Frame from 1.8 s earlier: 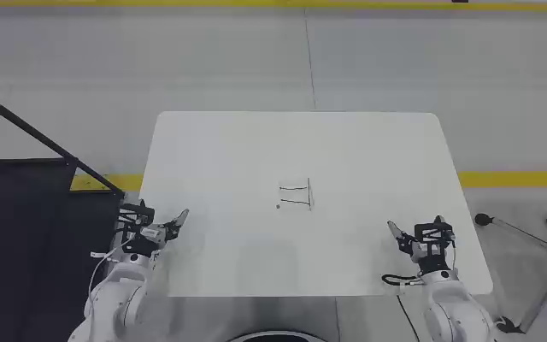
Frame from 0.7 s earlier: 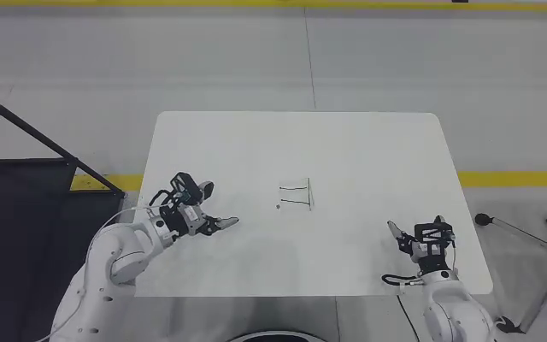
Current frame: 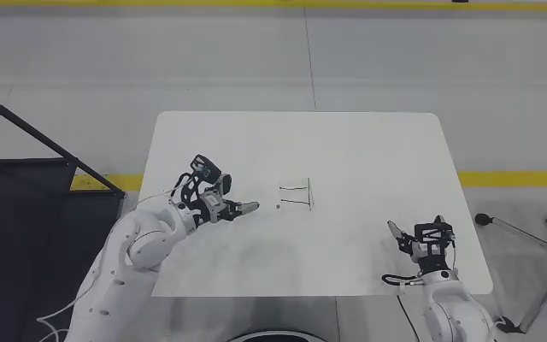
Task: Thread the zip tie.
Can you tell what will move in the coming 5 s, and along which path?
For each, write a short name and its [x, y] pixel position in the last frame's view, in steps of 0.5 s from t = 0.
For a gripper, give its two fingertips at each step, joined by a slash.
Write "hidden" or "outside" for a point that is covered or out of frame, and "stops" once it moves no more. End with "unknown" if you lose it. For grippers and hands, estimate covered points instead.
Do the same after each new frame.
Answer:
robot's left gripper: [227, 178]/[259, 207] [249, 180]/[279, 199] [250, 183]/[286, 193] [256, 187]/[294, 187] [257, 188]/[297, 183] [267, 185]/[294, 180] [273, 186]/[291, 181] [277, 185]/[289, 182] [277, 185]/[289, 182] [278, 186]/[288, 184] [282, 185]/[284, 185]

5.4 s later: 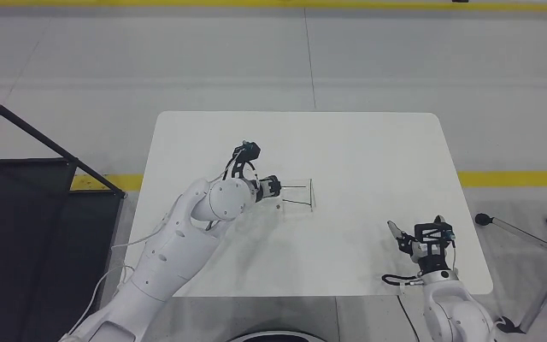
black zip tie: [292, 186] [287, 190] [277, 200] [272, 203] [285, 204] [293, 207] [299, 210] [303, 214] stops
robot's left gripper: [280, 183]/[281, 183] [274, 186]/[275, 186] [263, 196]/[263, 196] [257, 200]/[257, 200] [269, 200]/[269, 200] [276, 203]/[276, 203] [283, 206]/[284, 206] [285, 209]/[286, 209] stops
robot's right gripper: [386, 223]/[440, 218] [386, 223]/[440, 218] [358, 233]/[404, 214] [344, 240]/[385, 219] [329, 260]/[345, 232] [337, 254]/[336, 235] [318, 235]/[320, 228] [311, 221]/[313, 221] stops

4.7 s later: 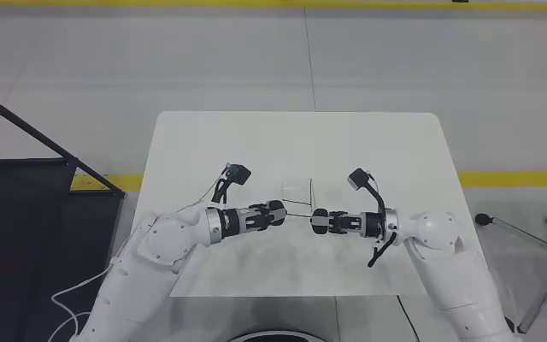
black zip tie: [304, 215] [304, 215] [305, 217] [306, 216] [307, 213] [309, 207] [311, 200] [311, 197] [310, 200] stops
robot's left gripper: [287, 210]/[287, 210] [287, 210]/[287, 211] [287, 211]/[287, 212] [288, 212]/[288, 212] [286, 209]/[289, 210] [267, 187]/[284, 194] [271, 191]/[290, 200] [282, 190]/[305, 210] [298, 197]/[303, 205] [302, 194]/[306, 200] [305, 196]/[305, 197]
robot's right gripper: [309, 219]/[309, 219] [309, 219]/[310, 219] [310, 218]/[311, 218] [311, 216]/[311, 217] [312, 216]/[312, 216] [319, 204]/[319, 204] [320, 204]/[320, 204] [321, 195]/[321, 195] [320, 199]/[320, 199] [317, 204]/[317, 205] [315, 204]/[315, 204]

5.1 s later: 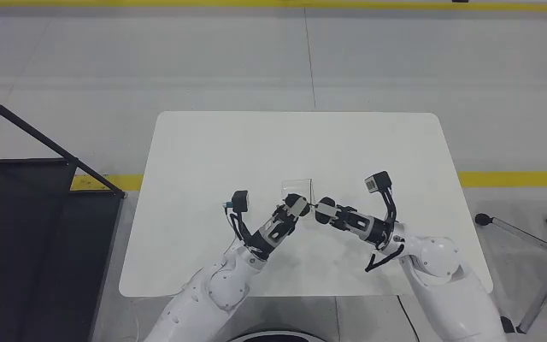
black zip tie: [308, 203] [308, 204] [300, 202] [279, 198] [255, 193] [235, 190] [224, 187] [217, 185] [215, 185] [210, 183] [205, 181]
robot's left gripper: [304, 196]/[305, 197] [304, 196]/[304, 196] [302, 196]/[302, 196] [258, 190]/[258, 190] [241, 192]/[241, 192] [222, 181]/[222, 181] [222, 181]/[222, 181] [210, 178]/[210, 178] [207, 177]/[207, 177] [204, 178]/[204, 178] [194, 174]/[195, 174]
robot's right gripper: [315, 204]/[315, 204] [314, 206]/[314, 206] [317, 204]/[314, 206] [333, 196]/[330, 199] [322, 197]/[330, 196] [285, 209]/[328, 192] [275, 220]/[321, 192] [256, 237]/[296, 196] [259, 231]/[297, 193] [272, 207]/[291, 190] [276, 204]/[292, 190]

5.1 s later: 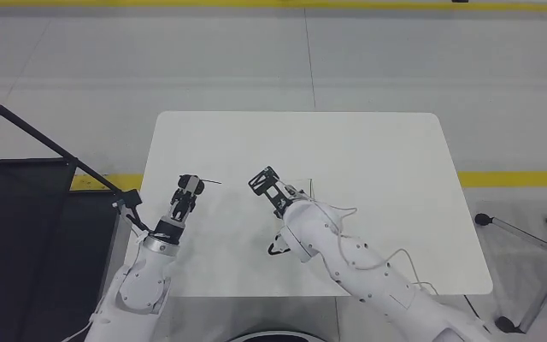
black zip tie: [203, 180] [204, 181] [205, 181] [208, 181] [220, 180] [234, 185] [250, 199] [266, 213] [271, 216] stops
robot's left gripper: [195, 175]/[195, 175] [197, 175]/[197, 175] [196, 175]/[196, 175] [198, 176]/[198, 176] [207, 174]/[207, 174] [236, 179]/[236, 179] [245, 185]/[245, 185] [273, 204]/[273, 204] [281, 206]/[281, 206] stops
robot's right gripper: [276, 203]/[292, 190] [276, 203]/[290, 191] [280, 200]/[285, 195] [281, 197]/[283, 195] [286, 184]/[287, 184] [290, 195]/[290, 195] [294, 205]/[294, 205] [267, 209]/[267, 209] [265, 210]/[265, 209] [260, 216]/[260, 215] [267, 206]/[268, 206]

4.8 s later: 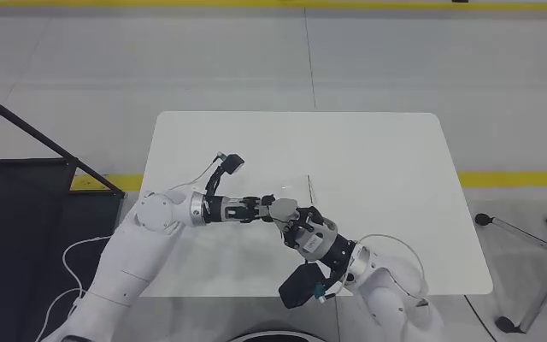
robot's right gripper: [267, 206]/[267, 206] [266, 208]/[266, 207] [265, 208]/[266, 208] [265, 206]/[266, 206] [266, 207]/[267, 207] [266, 207]/[267, 206] [265, 208]/[265, 207] [266, 207]/[266, 206] [263, 212]/[264, 212] [265, 219]/[265, 218] [263, 226]/[263, 225]

